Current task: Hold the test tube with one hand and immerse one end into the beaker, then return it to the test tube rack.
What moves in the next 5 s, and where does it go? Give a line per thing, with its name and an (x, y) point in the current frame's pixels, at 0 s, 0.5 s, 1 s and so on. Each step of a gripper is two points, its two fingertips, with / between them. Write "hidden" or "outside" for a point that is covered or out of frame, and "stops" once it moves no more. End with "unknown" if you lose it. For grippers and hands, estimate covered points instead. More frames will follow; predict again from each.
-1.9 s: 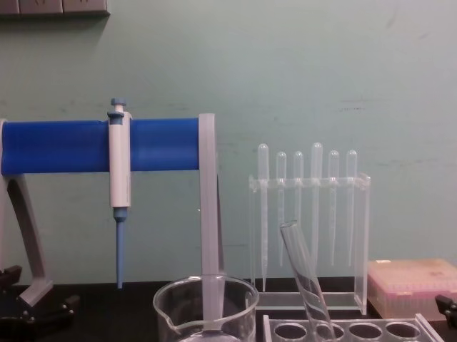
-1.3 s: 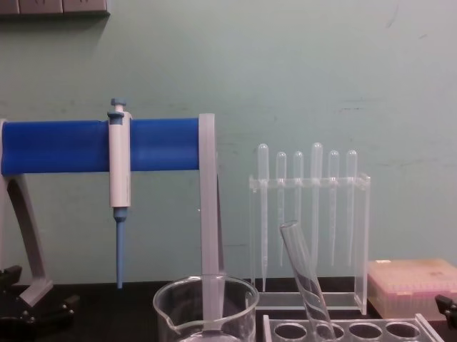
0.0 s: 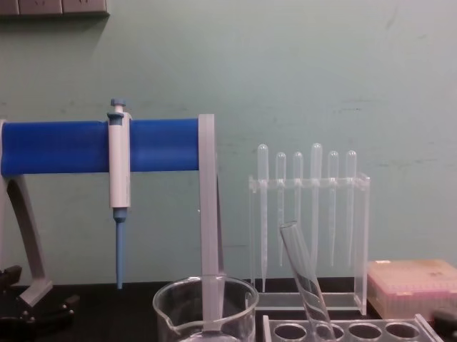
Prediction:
glass test tube: (318, 313) (318, 313) (318, 313) (318, 313) (320, 310) (339, 260) (345, 222) (346, 216) stops
robot's right gripper: (443, 325)/outside (324, 316)/(365, 261) (274, 305)/(318, 257) (272, 296)/(305, 262) (283, 280)/(296, 268) (312, 214)/(324, 208) (322, 170)/(335, 167) stops

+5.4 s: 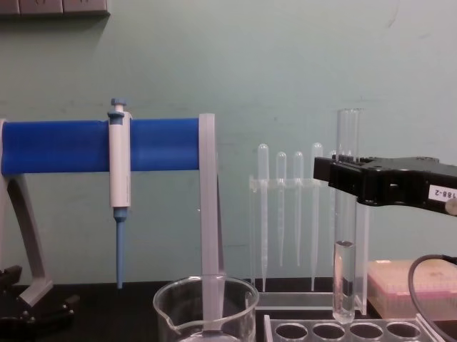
glass test tube: (346, 217) (346, 217) (346, 217) (346, 217) (346, 217) (335, 211) (309, 196) (284, 182) (256, 215) (227, 260) (205, 296)
robot's right gripper: (322, 169)/(335, 166) (322, 169)/(335, 166) (322, 169)/(335, 166) (322, 169)/(335, 166) (322, 169)/(335, 166) (322, 169)/(335, 166) (322, 169)/(335, 166) (271, 141)/(284, 138) (203, 142)/(216, 140) (183, 217)/(197, 212) (179, 257)/(193, 251)

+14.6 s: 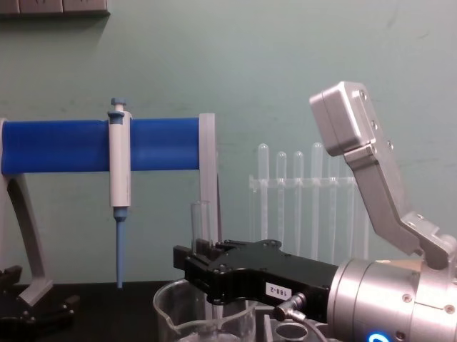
glass test tube: (206, 297) (206, 297) (206, 297) (206, 297) (206, 296) (213, 270) (256, 172) (329, 197) (341, 243) (334, 277) (328, 302)
robot's right gripper: (181, 256)/(194, 250) (181, 256)/(194, 250) (181, 256)/(194, 250) (181, 256)/(194, 250) (181, 256)/(194, 250) (180, 229)/(194, 224) (221, 115)/(235, 112) (316, 146)/(329, 143) (318, 199)/(331, 194) (304, 236)/(316, 230) (300, 268)/(312, 261)

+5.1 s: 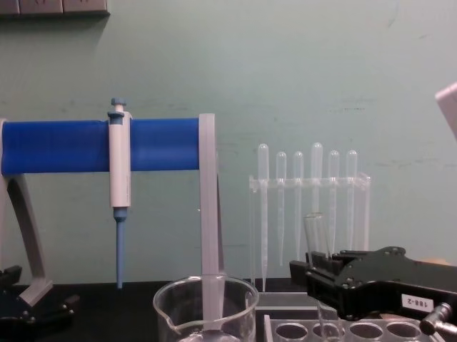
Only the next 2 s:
robot's right gripper: (298, 272)/(310, 264) (310, 293)/(344, 270) (429, 301)/outside outside outside

